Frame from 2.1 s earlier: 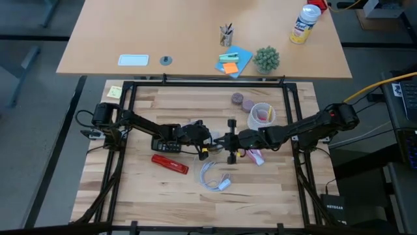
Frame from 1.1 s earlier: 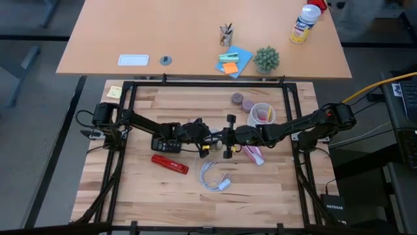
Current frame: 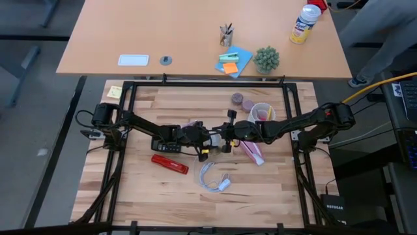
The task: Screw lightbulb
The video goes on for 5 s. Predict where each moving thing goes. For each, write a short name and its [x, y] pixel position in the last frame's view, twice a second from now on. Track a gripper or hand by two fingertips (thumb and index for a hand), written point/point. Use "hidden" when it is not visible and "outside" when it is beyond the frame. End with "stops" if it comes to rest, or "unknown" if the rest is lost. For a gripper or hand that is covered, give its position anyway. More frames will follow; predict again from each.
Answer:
small white light bulb: [42, 152] [44, 138] [40, 141] [34, 147] [34, 152] [35, 155] [37, 157] [40, 158] [44, 158] stops
robot's right gripper: [212, 128]/[212, 128] [214, 128]/[214, 128] [215, 135]/[215, 135] [216, 142]/[216, 142] [215, 141]/[215, 141] [211, 134]/[211, 134] [212, 133]/[212, 133] [213, 129]/[213, 129] stops

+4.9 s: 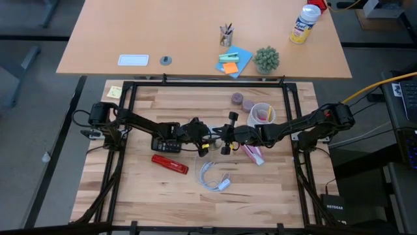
hand on the right: outside outside outside outside outside outside outside outside outside [44, 25]/[49, 25] [35, 28]/[40, 27]

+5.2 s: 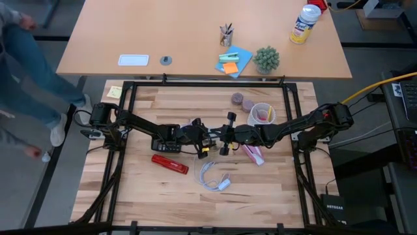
hand on the right: [29, 29]/[35, 28] [30, 34]/[35, 33] [23, 41]/[29, 40] outside outside outside outside outside outside outside outside
robot's left gripper: [213, 132]/[216, 144] [213, 132]/[216, 144] [213, 132]/[216, 144] [210, 133]/[213, 145] [206, 133]/[209, 144] [196, 137]/[200, 148] [195, 151]/[197, 159] [197, 167]/[198, 170] [211, 152]/[211, 155] [211, 145]/[211, 145] [210, 142]/[210, 142]
robot's right gripper: [211, 129]/[211, 129] [211, 129]/[211, 129] [211, 129]/[211, 129] [211, 129]/[211, 129] [211, 127]/[212, 127] [221, 121]/[221, 121] [226, 124]/[226, 123] [227, 124]/[227, 124] [221, 123]/[221, 123] [217, 125]/[217, 125] [217, 126]/[217, 126]

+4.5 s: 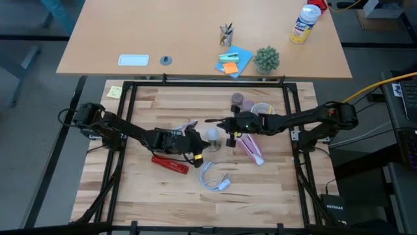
robot's left gripper: [211, 145]/[211, 145] [210, 142]/[210, 142] [209, 139]/[209, 139] [207, 138]/[207, 138] [206, 137]/[206, 137] [205, 135]/[205, 135] [204, 134]/[204, 134] [203, 132]/[203, 132] [203, 142]/[203, 142] [208, 145]/[208, 145] [209, 142]/[209, 142]
robot's right gripper: [217, 125]/[217, 125] [217, 126]/[217, 126] [217, 128]/[217, 128] [217, 130]/[217, 130] [217, 131]/[217, 131] [217, 138]/[217, 137] [217, 136]/[217, 136] [219, 134]/[219, 134] [221, 127]/[221, 127] [217, 127]/[217, 127] [216, 130]/[216, 130]

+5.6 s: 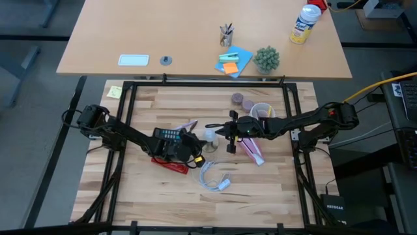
robot's left gripper: [207, 141]/[207, 141] [204, 137]/[204, 137] [202, 135]/[202, 135] [202, 135]/[202, 135] [206, 143]/[206, 143] [205, 139]/[205, 139] [202, 133]/[202, 133] [201, 132]/[201, 132] [207, 144]/[207, 144] [203, 137]/[203, 137] [202, 132]/[202, 132]

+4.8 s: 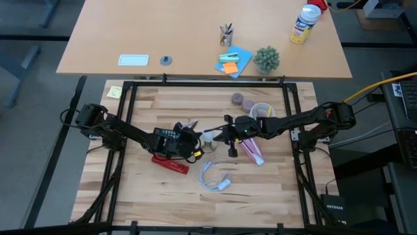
robot's left gripper: [202, 134]/[202, 134] [198, 126]/[198, 126] [203, 146]/[203, 146] [204, 139]/[204, 139] [201, 132]/[201, 132] [197, 121]/[197, 121] [201, 144]/[201, 144] [203, 139]/[203, 139] [201, 133]/[201, 133] [199, 130]/[199, 130] [204, 148]/[204, 148]
robot's right gripper: [213, 138]/[213, 138] [212, 136]/[212, 136] [214, 125]/[214, 125] [213, 131]/[213, 131] [213, 142]/[213, 142] [214, 134]/[214, 134] [213, 125]/[213, 125] [212, 132]/[212, 132] [211, 144]/[211, 143] [212, 134]/[212, 134] [213, 126]/[213, 126]

